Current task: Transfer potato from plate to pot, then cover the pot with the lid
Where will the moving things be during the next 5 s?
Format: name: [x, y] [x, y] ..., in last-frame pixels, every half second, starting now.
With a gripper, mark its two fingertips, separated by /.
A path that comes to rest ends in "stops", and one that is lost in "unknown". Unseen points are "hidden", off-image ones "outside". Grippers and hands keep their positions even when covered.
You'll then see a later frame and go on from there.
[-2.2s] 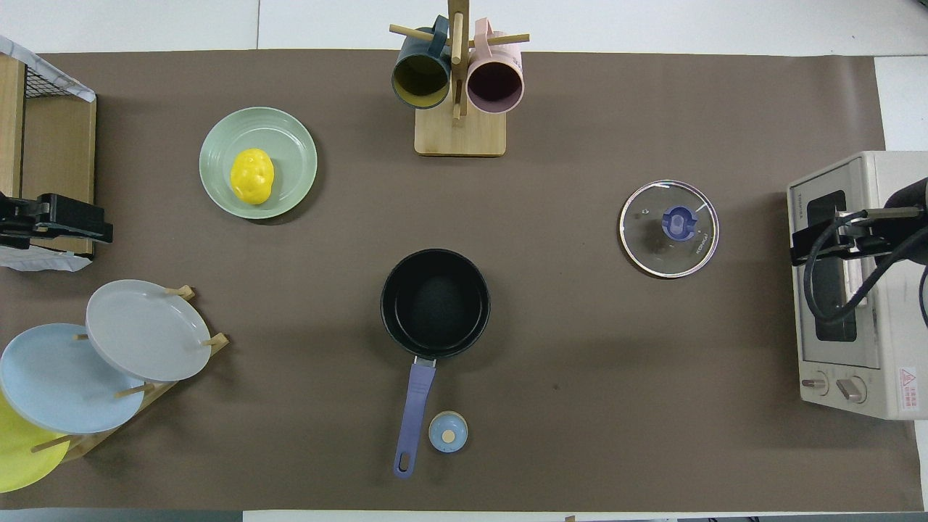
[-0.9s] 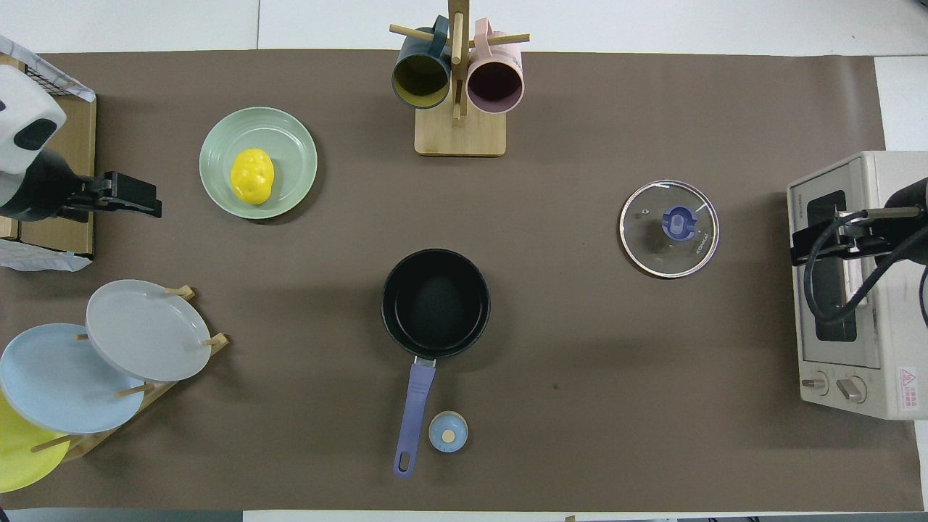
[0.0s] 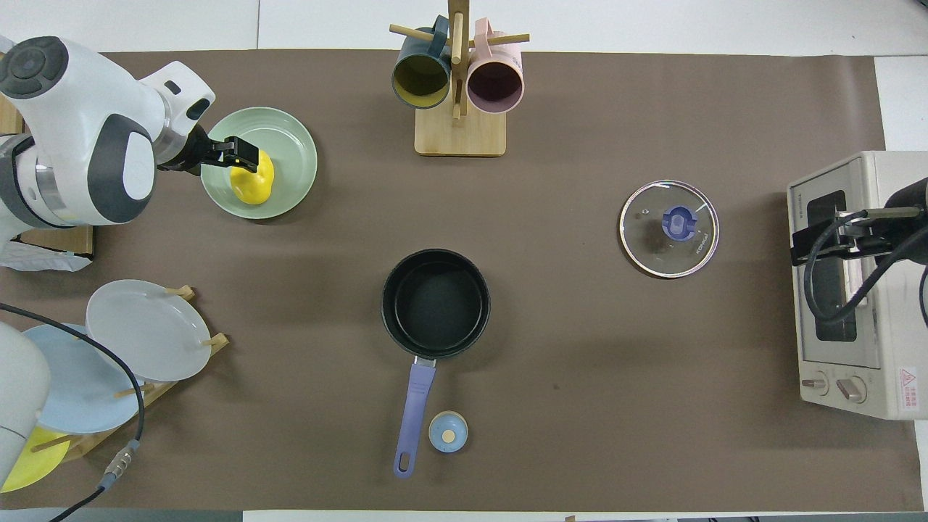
yellow potato: [252, 175] [252, 175] [252, 175] [251, 175] [245, 171] [269, 189] [337, 247] [406, 305] [428, 310] [434, 317] [437, 321]
robot's left gripper: [249, 163]/[197, 166] [266, 166]/[216, 167] [266, 167]/[216, 167] [270, 170]/[221, 170] [263, 168]/[230, 169] [248, 167]/[207, 171] [329, 250]/[284, 256] [424, 296]/[384, 299] [444, 298]/[407, 300] [449, 309]/[414, 309] [454, 315]/[420, 315]
robot's right gripper: [876, 257]/[797, 257] [876, 257]/[797, 257] [865, 250]/[786, 252] [794, 215]/[729, 223] [721, 206]/[667, 216] [709, 207]/[658, 219] [702, 210]/[653, 224] [699, 215]/[650, 228] [690, 218]/[656, 229] [683, 220]/[662, 227] [685, 211]/[663, 219]

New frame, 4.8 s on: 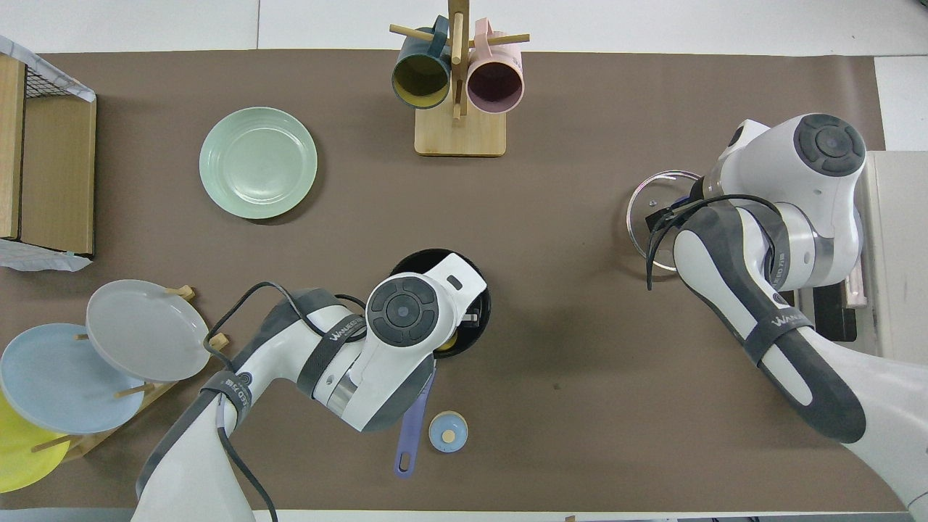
glass lid with blue knob: [677, 222] [681, 218] [701, 220] [623, 233] [493, 282] [447, 304] [437, 312] [438, 312] [440, 307] stops
robot's left gripper: [454, 315]/[420, 316] [454, 314]/[420, 314] [433, 272]/[377, 277] [249, 203]/[183, 213] [130, 224]/[61, 224] [116, 233]/[43, 232] [117, 233]/[44, 231] [113, 222]/[39, 219] stops
robot's right gripper: [687, 214]/[664, 221] [692, 209]/[668, 218] [715, 211]/[689, 221] [653, 223]/[626, 231] [500, 272]/[471, 278] [463, 295]/[437, 301] [449, 309]/[423, 315] [449, 310]/[423, 317] [450, 303]/[425, 311] stops

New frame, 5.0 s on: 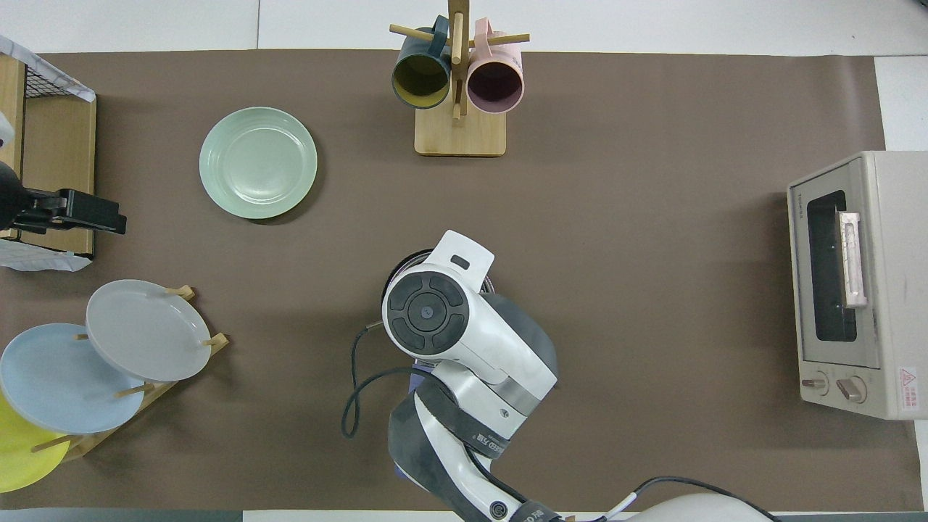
robot's right gripper: [450, 300]/[425, 307] [450, 299]/[425, 306] [439, 293]/[414, 299] [440, 292]/[415, 299] [445, 293]/[420, 300] [446, 294]/[420, 300] [445, 296]/[420, 301] [445, 296]/[420, 302] [445, 296]/[420, 302] [460, 295]/[419, 305] [467, 279]/[411, 291]

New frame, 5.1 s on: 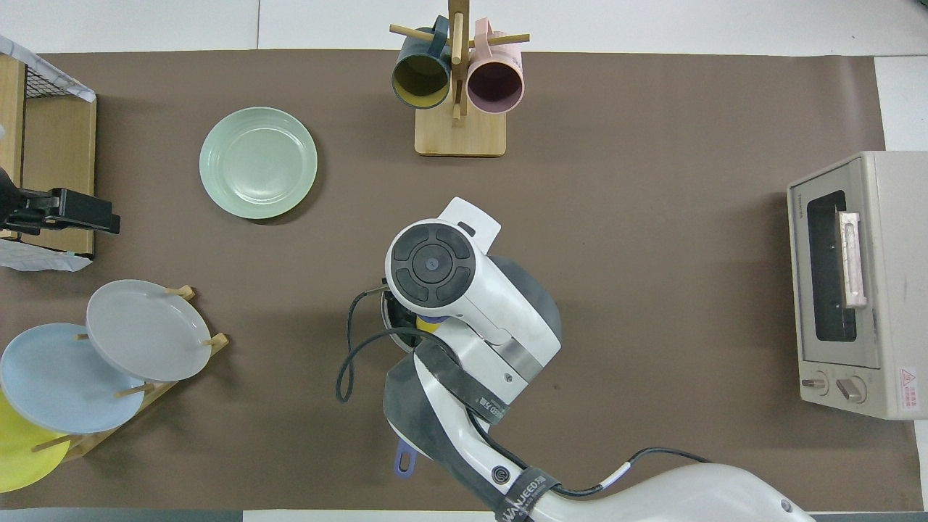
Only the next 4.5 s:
robot's right gripper: [465, 273]/[408, 285] [504, 252]/[442, 259] [648, 206]/[578, 212] [738, 221]/[659, 227] [745, 235]/[666, 242] [785, 248]/[706, 248] [802, 249]/[721, 248] [830, 249]/[748, 248] [837, 248]/[756, 245] [850, 247]/[769, 242]

